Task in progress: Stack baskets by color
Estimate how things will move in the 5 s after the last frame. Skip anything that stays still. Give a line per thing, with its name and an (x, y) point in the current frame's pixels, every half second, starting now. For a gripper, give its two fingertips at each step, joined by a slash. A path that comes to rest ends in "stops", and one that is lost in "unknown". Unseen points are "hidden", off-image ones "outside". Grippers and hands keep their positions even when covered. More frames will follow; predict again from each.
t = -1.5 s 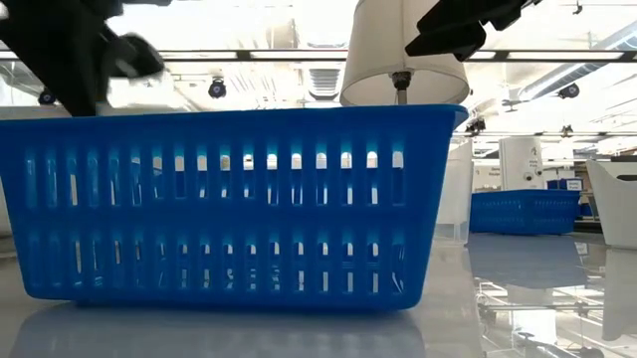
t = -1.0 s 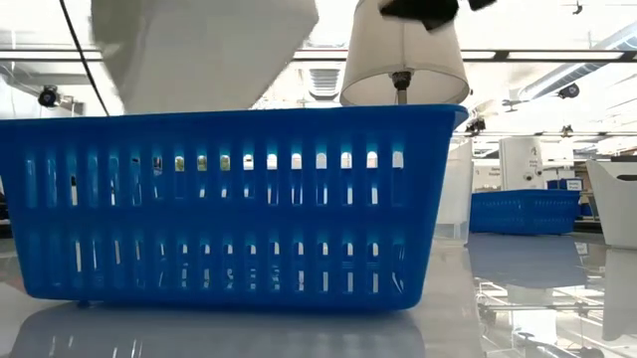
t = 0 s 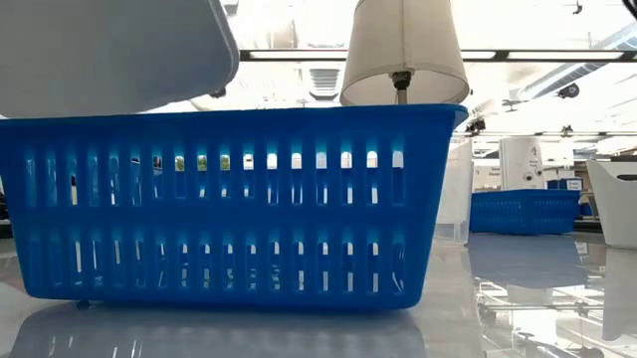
white plastic basket: (105, 35) (119, 30) (134, 25) (149, 20) (195, 39) (230, 59) (228, 78) (226, 97) (230, 118) (227, 132) (228, 144)
robot's left gripper: outside outside outside outside outside (157, 20)/(156, 29) (143, 16)/(149, 24) (143, 16)/(148, 24) (148, 21)/(152, 28) (163, 37)/(162, 45) (162, 35)/(161, 42)
robot's right gripper: outside outside outside outside (207, 35)/(207, 35) (227, 85)/(227, 85) (222, 95)/(222, 95) (193, 88)/(193, 88) (205, 109)/(205, 109) (198, 133)/(198, 133) (201, 139)/(201, 139)

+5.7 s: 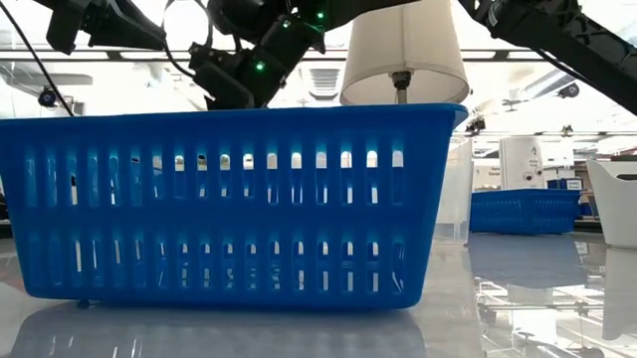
blue slotted basket: (221, 207) (221, 207) (221, 207) (221, 207) (221, 207) (221, 207) (225, 203) (246, 181) (314, 122) (349, 93) (351, 100)
robot's left gripper: (162, 35)/(161, 42) (164, 35)/(163, 42) (185, 17)/(178, 22) (200, 5)/(195, 9) (201, 9)/(196, 6) (199, 34)/(168, 20) (236, 159)/(221, 159) (245, 162)/(244, 162) (317, 51)/(317, 51) (324, 46)/(324, 46) (324, 48)/(324, 47)
robot's right gripper: (198, 148)/(203, 149) (216, 116)/(220, 119) (298, 63)/(297, 69) (406, 67)/(405, 70) (448, 93)/(448, 101) (414, 60)/(406, 70) (451, 42)/(431, 57) (472, 22)/(451, 38) outside (362, 45)/(357, 56) (347, 59)/(347, 60)

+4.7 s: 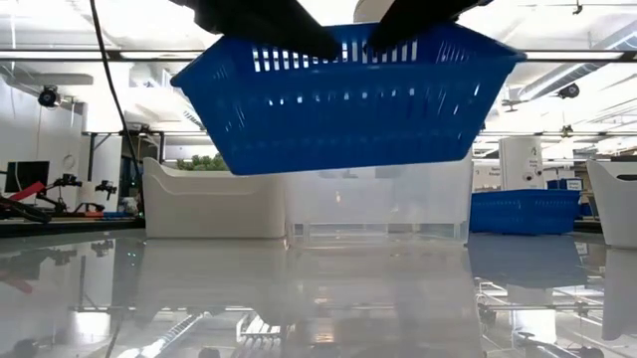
blue slotted basket: (346, 97) (354, 102) (379, 94) (417, 72) (477, 122) (500, 157) (508, 171) (516, 184) (518, 186) (519, 186) (522, 206)
robot's left gripper: (324, 48)/(324, 48) (324, 46)/(321, 47) outside outside outside outside stops
robot's right gripper: (352, 54)/(349, 59) (349, 62)/(349, 62) (377, 60)/(377, 60) (423, 47)/(423, 47) (479, 111)/(479, 111) (494, 137)/(494, 137) (491, 140)/(495, 139) (498, 143)/(500, 142) (505, 161)/(505, 161) (497, 148)/(497, 148) (506, 163)/(506, 163)

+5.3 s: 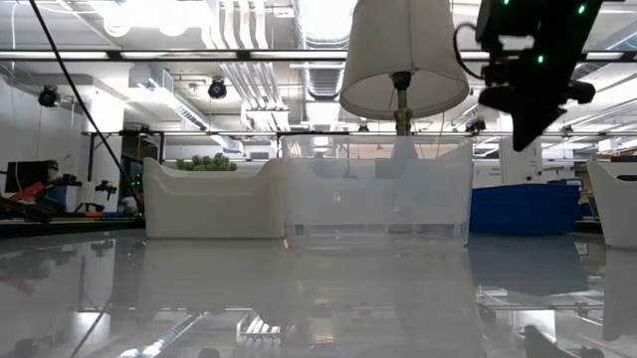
clear plastic basket: (360, 193) (360, 193) (360, 193) (360, 193) (360, 193) (360, 193) (360, 193) (357, 185) (353, 175) (343, 124) (336, 70)
robot's left gripper: outside (243, 10)/(239, 4) (225, 33)/(221, 33) (209, 23)/(208, 29) (197, 43)/(196, 50) (195, 39)/(194, 45) (195, 39)/(194, 45) (195, 39)/(194, 45) (195, 39)/(194, 45) (195, 39)/(194, 45) (203, 11)/(193, 8)
robot's right gripper: (489, 147)/(489, 147) (439, 105)/(439, 105) (392, 83)/(396, 87) (370, 135)/(388, 140) (362, 172)/(379, 173) (358, 187)/(372, 187) (362, 184)/(362, 184) (359, 158)/(360, 158) (360, 129)/(360, 129) (356, 83)/(356, 83) (356, 51)/(356, 51)

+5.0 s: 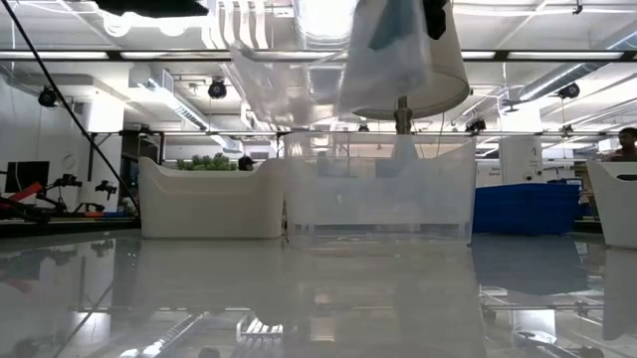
clear plastic basket: (336, 70) (387, 71) (376, 68) (347, 67) (343, 66) (338, 64) (304, 35) (224, 15) (219, 17) (213, 19) (231, 21)
robot's left gripper: (203, 11)/(193, 8) outside outside outside (349, 29)/(348, 32) (348, 39)/(348, 39) outside outside outside outside outside
robot's right gripper: (356, 51)/(356, 51) (376, 56)/(376, 56) (366, 57)/(366, 57) (368, 62)/(368, 62) (366, 57)/(366, 57) (358, 46)/(359, 47) outside outside outside outside outside

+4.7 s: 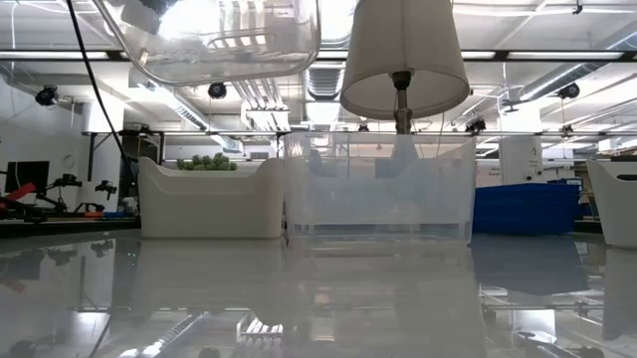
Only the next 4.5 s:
clear plastic basket: (211, 20) (244, 22) (267, 35) (306, 52) (380, 71) (376, 82) (375, 107) (376, 141) (376, 164) (376, 164)
robot's left gripper: outside outside outside (224, 61)/(203, 55) (210, 68)/(209, 70) (209, 28)/(210, 25) (211, 28)/(213, 25) (213, 29)/(215, 27) (218, 31)/(220, 29) (227, 34)/(228, 33)
robot's right gripper: outside outside outside (304, 1)/(304, 1) (356, 56)/(356, 56) (342, 55)/(342, 55) (345, 91)/(345, 91) (350, 92)/(349, 94) (347, 82)/(346, 85) (342, 90)/(342, 90)

